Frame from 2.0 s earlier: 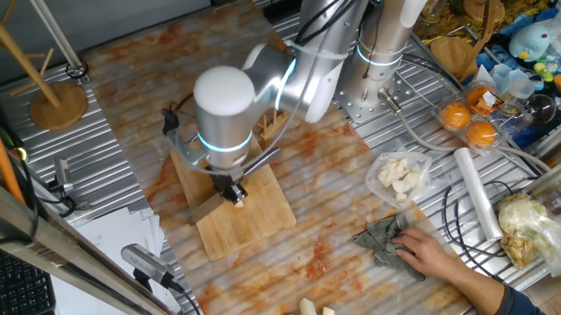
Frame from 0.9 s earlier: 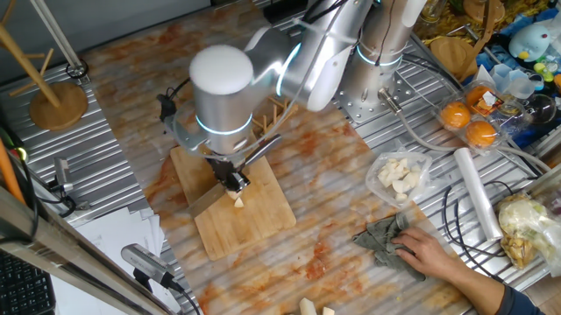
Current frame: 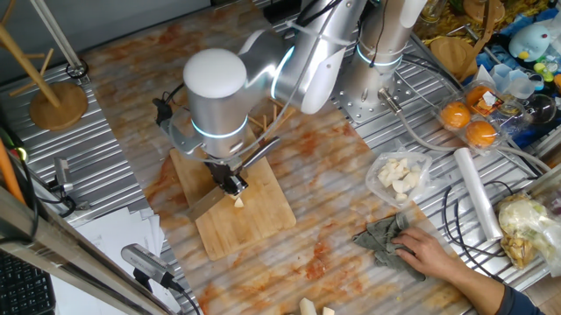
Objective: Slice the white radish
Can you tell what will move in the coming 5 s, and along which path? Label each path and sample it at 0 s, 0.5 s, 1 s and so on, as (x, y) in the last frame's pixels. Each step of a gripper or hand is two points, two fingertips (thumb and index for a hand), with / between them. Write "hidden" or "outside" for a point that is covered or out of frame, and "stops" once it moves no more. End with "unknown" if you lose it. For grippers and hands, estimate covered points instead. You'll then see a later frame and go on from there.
steel kitchen knife: (229, 182) (230, 184) (231, 188) (227, 189) (223, 190) (221, 180) (224, 178) (226, 181) (226, 185) (224, 190) (221, 193)
gripper: (228, 192)/(227, 192) (228, 192)/(228, 192) (228, 197)/(228, 197) (224, 206)/(223, 205) (222, 200)/(222, 200) (222, 188)/(221, 188) (226, 186)/(225, 186) (228, 187)/(228, 186) (225, 197)/(225, 197) (223, 200)/(223, 200) (221, 201)/(220, 201)

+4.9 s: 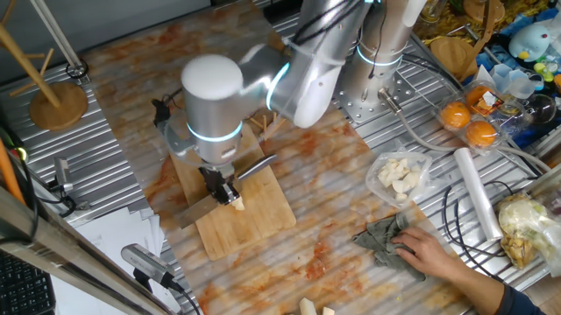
steel kitchen knife: (222, 194) (217, 189) (217, 183) (221, 177) (223, 177) (224, 177) (224, 178) (223, 178) (223, 180) (223, 184) (223, 189)
gripper: (220, 203)/(220, 203) (216, 197)/(216, 196) (220, 186)/(219, 186) (222, 187)/(222, 186) (223, 186)/(223, 186) (223, 186)/(223, 186) (223, 186)/(223, 186) (223, 186)/(223, 186) (222, 188)/(222, 188) (221, 192)/(221, 192) (220, 197)/(220, 196)

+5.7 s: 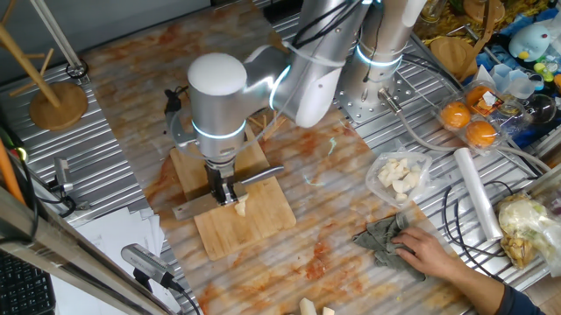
steel kitchen knife: (224, 195) (227, 196) (228, 194) (230, 182) (233, 179) (234, 178) (235, 180) (235, 180) (236, 181) (231, 195) (230, 197)
human hand: (396, 250)/(392, 241) (396, 250)/(392, 241) (396, 250)/(392, 241) (396, 250)/(392, 241) (396, 250)/(392, 240) (379, 243)/(374, 232) (293, 207)/(288, 194) (289, 204)/(282, 192) (384, 263)/(379, 239) (386, 260)/(380, 240) (387, 259)/(380, 240)
gripper: (222, 203)/(222, 203) (228, 206)/(228, 205) (227, 206)/(227, 206) (229, 188)/(229, 187) (233, 186)/(232, 186) (234, 187)/(234, 187) (235, 190)/(234, 189) (235, 190)/(234, 190) (235, 191)/(235, 190) (229, 204)/(229, 203) (228, 207)/(228, 207)

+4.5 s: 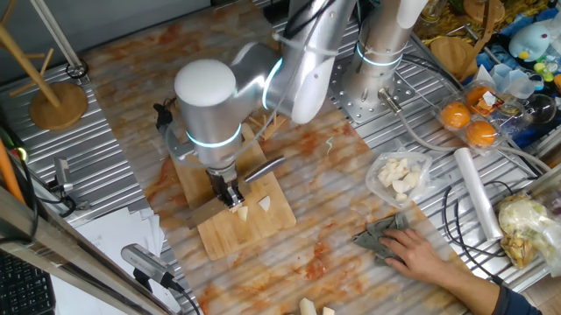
steel kitchen knife: (231, 195) (230, 197) (227, 195) (225, 182) (229, 168) (230, 170) (229, 172) (228, 172) (225, 169) (223, 166) (225, 163)
gripper: (229, 205)/(229, 205) (228, 207)/(228, 207) (224, 203)/(224, 202) (224, 187)/(223, 187) (229, 176)/(229, 175) (229, 179)/(229, 178) (227, 182)/(227, 182) (226, 185)/(226, 185) (223, 186)/(223, 186) (222, 176)/(222, 176) (225, 171)/(224, 171)

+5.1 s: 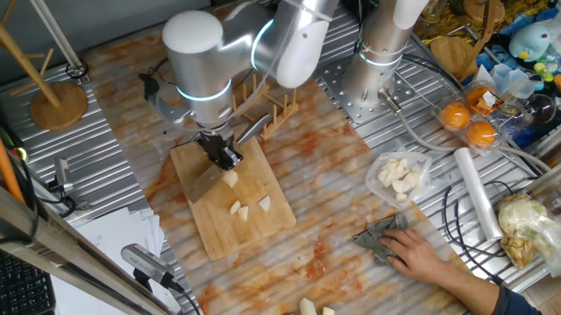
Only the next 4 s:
steel kitchen knife: (225, 163) (225, 170) (219, 179) (219, 179) (222, 174) (228, 165) (225, 173) (219, 178) (217, 169)
gripper: (224, 171)/(224, 171) (223, 178)/(223, 178) (219, 189)/(218, 189) (219, 189)/(219, 189) (219, 188)/(219, 188) (229, 171)/(229, 170) (224, 181)/(224, 181) (217, 189)/(217, 189) (215, 183)/(215, 183)

